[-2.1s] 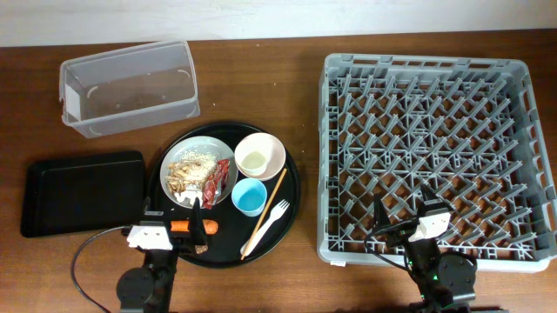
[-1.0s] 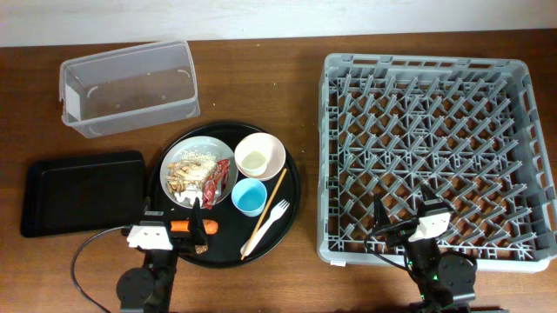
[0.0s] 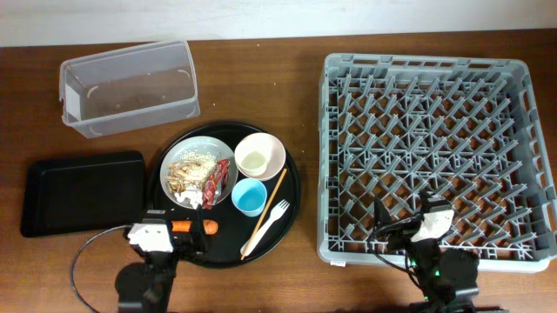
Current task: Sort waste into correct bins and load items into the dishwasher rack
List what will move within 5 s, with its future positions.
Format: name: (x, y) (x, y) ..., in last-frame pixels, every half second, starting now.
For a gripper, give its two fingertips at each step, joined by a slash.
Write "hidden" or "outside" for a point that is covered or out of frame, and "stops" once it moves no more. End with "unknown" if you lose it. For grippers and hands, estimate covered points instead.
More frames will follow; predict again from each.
red wrapper: (215, 183) (215, 183) (215, 182) (215, 175) (207, 130) (157, 62) (161, 86) (162, 92) stops
crumpled white tissue: (190, 196) hidden (190, 196) (191, 195) (198, 193) (198, 193) (198, 193) hidden hidden hidden (113, 97)
robot's left gripper: (153, 204)/(198, 204) (151, 195)/(199, 193) (199, 176)/(234, 178) (210, 182)/(212, 182) (196, 130)/(196, 130) (145, 80)/(166, 75) (181, 180)/(206, 176) (195, 201)/(207, 199) (198, 187)/(198, 187) (147, 72)/(147, 72) (143, 103)/(181, 93)

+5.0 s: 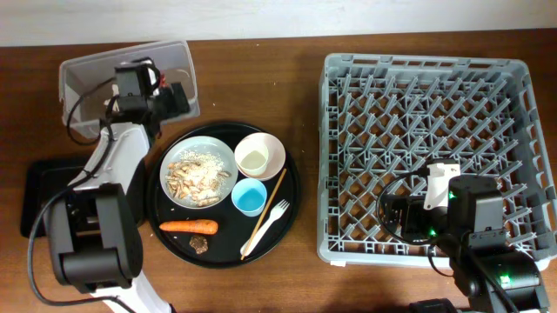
red wrapper: (160, 90) (153, 109) (153, 109) (153, 109) (153, 109) (153, 109) (153, 109) hidden hidden hidden (153, 109)
crumpled white tissue: (113, 97) (119, 114) (119, 114) (119, 114) (119, 114) (119, 114) (119, 114) hidden hidden hidden hidden
white cup: (252, 156) (252, 156) (256, 157) (284, 137) (317, 150) (326, 156) (331, 160) (342, 158) (423, 172) (499, 188) (491, 190)
robot's left gripper: (143, 103)/(181, 93) (191, 135)/(233, 133) (243, 166)/(248, 166) (275, 137)/(275, 137) (312, 149)/(312, 149) (318, 155)/(318, 155) (325, 161)/(325, 161) (257, 146)/(262, 146) (197, 141)/(204, 141) (196, 144)/(204, 142) (203, 161)/(217, 159)
robot's right gripper: (382, 197)/(428, 196) (382, 199)/(428, 197) (383, 201)/(428, 199) (383, 180)/(428, 177) (332, 182)/(345, 143) (333, 181)/(342, 142) (334, 181)/(338, 150) (337, 162)/(348, 147) (488, 175)/(515, 188) (494, 172)/(523, 194) (417, 151)/(445, 159)

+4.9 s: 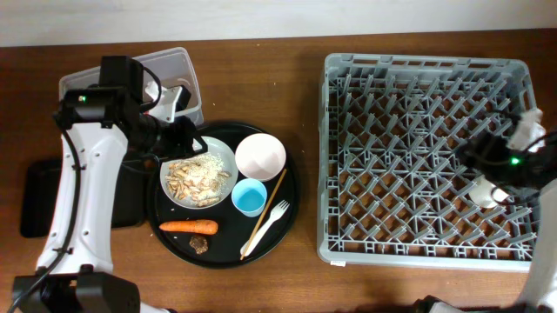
blue cup: (249, 197) (249, 197) (247, 197) (282, 150) (305, 161) (392, 160) (480, 160) (465, 167) stops
pink bowl: (260, 156) (260, 156) (260, 156) (260, 156) (260, 156) (260, 156) (260, 156) (260, 156) (260, 156) (260, 156) (301, 113)
robot's left gripper: (195, 151)/(207, 149) (225, 202)/(238, 203) (232, 197)/(232, 197) (258, 150)/(258, 150) (284, 156)/(284, 156) (226, 181)/(251, 179) (203, 181)/(231, 179) (202, 180)/(231, 178) (146, 195)/(180, 178) stops
robot's right gripper: (454, 150)/(480, 167) (382, 163)/(411, 163) (382, 165)/(411, 165) (359, 163)/(385, 153) (317, 176)/(316, 158) (350, 152)/(363, 146) (475, 160)/(497, 169) (436, 143)/(473, 158) (277, 146)/(304, 132) (280, 153)/(288, 151) (302, 129)/(302, 129)

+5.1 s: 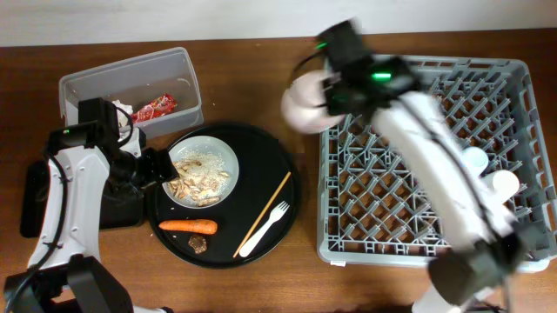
pink bowl: (312, 103) (500, 100) (440, 66) (442, 69) (444, 71) (455, 82) (466, 92) hidden (399, 103) stops
robot's left gripper: (145, 194)/(179, 177) (145, 194)/(179, 177) (145, 194)/(179, 177) (145, 193)/(179, 177) (144, 194)/(179, 176) (144, 194)/(180, 176) (143, 195)/(180, 176) (144, 195)/(180, 176) (143, 194)/(180, 176) (231, 185)/(269, 198) (238, 205)/(263, 215)
robot's right gripper: (347, 94)/(347, 94) (507, 102)/(507, 102) (427, 113)/(441, 112) (441, 92)/(457, 98) (460, 80)/(473, 93) (530, 90)/(530, 90) (475, 101)/(477, 101) (414, 125)/(422, 125) (385, 137)/(417, 141) (425, 143)/(458, 155) (425, 142)/(458, 154)

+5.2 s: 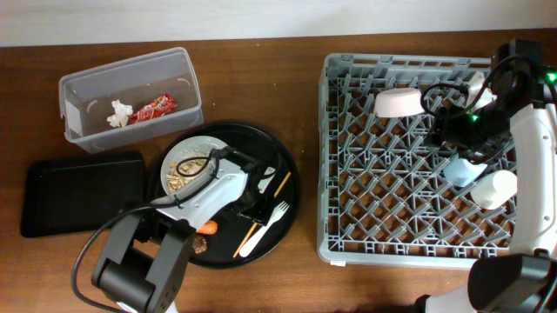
white cup: (494, 190) (494, 190) (494, 190) (493, 191) (488, 197) (485, 201) stops
wooden chopstick: (262, 215) (276, 189) (302, 166) (345, 179) (336, 181) (331, 183) stops
white plastic fork: (265, 229) (266, 230) (267, 232) (267, 232) (267, 232) (266, 231) (265, 227) (286, 183) (330, 176) (327, 183) (326, 186)
robot's left gripper: (241, 211)/(266, 220) (252, 215)/(252, 215) (307, 173)/(307, 173) (348, 190)/(348, 190) (275, 180)/(300, 180) (245, 224)/(270, 228) (261, 235)/(262, 235) (282, 194)/(283, 194) (328, 183)/(331, 184) (240, 151)/(263, 152) (233, 175)/(254, 173)
robot's right gripper: (425, 142)/(458, 154) (425, 143)/(458, 154) (433, 147)/(467, 158) (492, 164)/(503, 171) stops

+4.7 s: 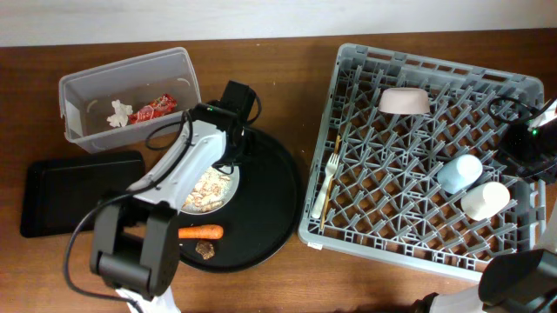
grey plate: (200, 177) (198, 178) (185, 180) (162, 170) (112, 173) (112, 169) (104, 162) (96, 155) (134, 146) (244, 131) (354, 117)
rice and food scraps: (198, 185) (196, 186) (183, 189) (161, 179) (111, 185) (102, 197) stops
robot's left gripper: (229, 159)/(251, 158) (236, 182)/(245, 182) (226, 180)/(226, 180) (202, 162)/(202, 162) (146, 155)/(146, 155) (122, 153)/(122, 153) (91, 144)/(91, 144) (91, 139)/(91, 139) (100, 138)/(100, 138) (295, 116)/(295, 116) (377, 129)/(377, 129)

